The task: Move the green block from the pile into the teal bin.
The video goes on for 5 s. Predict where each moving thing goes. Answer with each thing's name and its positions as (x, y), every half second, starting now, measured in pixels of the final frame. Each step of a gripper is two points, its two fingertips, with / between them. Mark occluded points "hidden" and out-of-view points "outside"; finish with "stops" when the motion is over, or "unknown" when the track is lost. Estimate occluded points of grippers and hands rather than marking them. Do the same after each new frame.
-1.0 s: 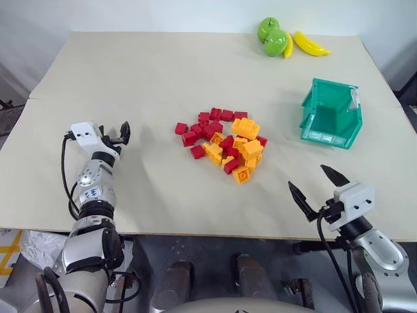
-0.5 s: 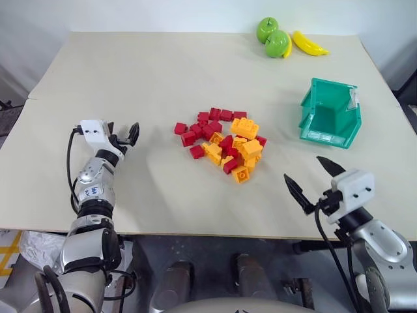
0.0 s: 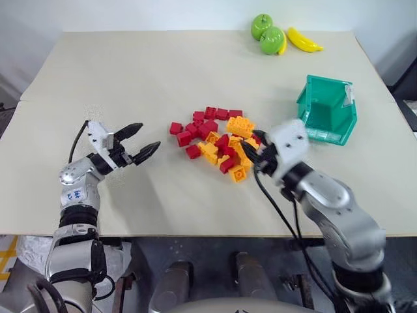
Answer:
green block: hidden hidden (235, 137) (225, 133) (230, 136) (229, 135) (226, 133) (230, 120) (267, 101) (335, 92) (353, 96)
long orange block: (240, 127) (240, 127) (280, 113) (279, 115) (285, 117) (283, 117) (280, 115) hidden hidden (287, 115) (287, 115)
tall orange block: (248, 147) hidden hidden hidden (285, 167) (284, 166) (283, 165) (282, 164) (285, 165) (288, 165) (289, 166)
small orange block: (235, 142) hidden hidden (278, 149) (283, 151) (281, 150) (279, 148) (278, 148) (280, 148) (284, 149) (285, 149)
square orange block: (238, 173) (235, 173) (234, 173) (224, 179) (227, 181) (226, 180) (225, 180) (224, 180) (225, 180) (228, 179) (229, 179)
left gripper: (143, 124)/(160, 142) (160, 140)/(166, 168) (170, 137)/(177, 166) (171, 133)/(180, 161) (172, 134)/(180, 161) (174, 134)/(182, 161) (173, 138)/(180, 167) (173, 137)/(182, 167) (196, 132)/(206, 161) (242, 123)/(252, 153) (260, 118)/(270, 147)
right gripper: (240, 142)/(253, 130) (212, 149)/(228, 136) (251, 155)/(265, 139) (225, 157)/(240, 143) (257, 153)/(269, 139) (257, 145)/(273, 119) (229, 142)/(238, 123) (222, 130)/(232, 114) (255, 111)/(266, 96) (319, 100)/(330, 89) (334, 97)/(350, 84)

